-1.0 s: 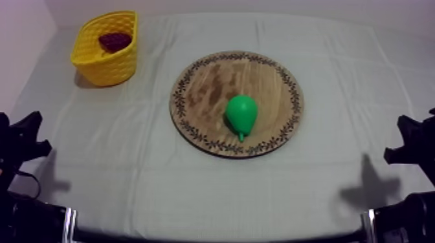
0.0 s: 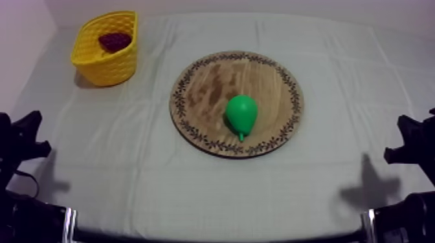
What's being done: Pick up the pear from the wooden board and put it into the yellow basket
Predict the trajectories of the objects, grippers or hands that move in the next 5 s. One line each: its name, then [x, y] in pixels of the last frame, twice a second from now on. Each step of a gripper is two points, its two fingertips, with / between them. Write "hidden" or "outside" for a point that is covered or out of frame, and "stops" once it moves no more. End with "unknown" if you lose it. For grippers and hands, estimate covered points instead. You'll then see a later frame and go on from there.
robot's left gripper: [41, 117]/[41, 117] [24, 66]/[24, 66] outside outside [205, 27]/[205, 27] [228, 66]/[229, 67] [202, 69]/[249, 78] [194, 72]/[246, 82] [205, 94]/[254, 104] [212, 99]/[257, 109] [217, 109]/[260, 121]

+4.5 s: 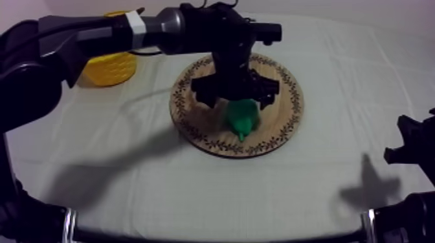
green pear: [241, 116] [241, 116] [241, 116] [229, 102] [191, 69] [112, 36] [91, 24] [93, 33] [96, 41] [97, 48] [98, 52]
robot's left gripper: [212, 99]/[257, 109] [217, 109]/[260, 121] [217, 108]/[256, 119] [221, 102]/[250, 111] [178, 63]/[211, 72] [96, 34]/[127, 37] [82, 23]/[110, 21] [85, 36]/[110, 33] [84, 35]/[117, 29] [73, 22]/[104, 15] [49, 9]/[59, 5]

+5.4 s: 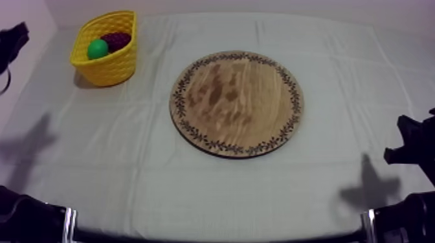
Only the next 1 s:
robot's left gripper: [26, 42]/[29, 40] [25, 96]/[27, 95] [29, 105]/[31, 105]

